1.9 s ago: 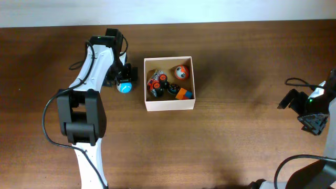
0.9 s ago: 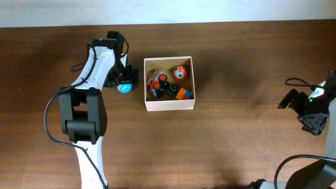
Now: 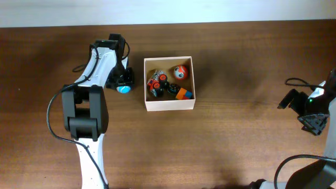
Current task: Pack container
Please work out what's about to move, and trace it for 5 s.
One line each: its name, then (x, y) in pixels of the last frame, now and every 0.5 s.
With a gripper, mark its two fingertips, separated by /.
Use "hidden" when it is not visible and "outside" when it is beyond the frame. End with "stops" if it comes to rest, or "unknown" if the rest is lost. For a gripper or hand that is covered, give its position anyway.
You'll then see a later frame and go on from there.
blue ball with eyes: (123, 86) (123, 74) (136, 64) (154, 70) stops
robot's left gripper: (118, 88)/(133, 87) (117, 81)/(131, 80) (133, 62)/(149, 62) (149, 64)/(173, 69) (149, 64)/(173, 68) (149, 64)/(173, 69) (149, 64)/(173, 69) (154, 49)/(178, 54) (142, 32)/(168, 40) (110, 62)/(137, 68) (92, 101)/(120, 104)

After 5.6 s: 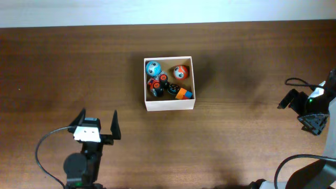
robot's left gripper: (85, 110)/(115, 111) (84, 114)/(113, 115) (85, 120)/(113, 119) stops
robot's right gripper: (279, 107)/(300, 126) (279, 107)/(300, 126) (279, 107)/(300, 126) (279, 107)/(300, 126) (279, 107)/(300, 126) (279, 107)/(300, 126) (272, 96)/(294, 112) (242, 94)/(269, 96) (240, 113)/(268, 111) (241, 111)/(272, 106) (234, 115)/(262, 111)

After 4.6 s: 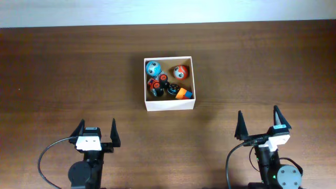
robot's right gripper: (240, 111)/(271, 106) (234, 117)/(261, 113) stops

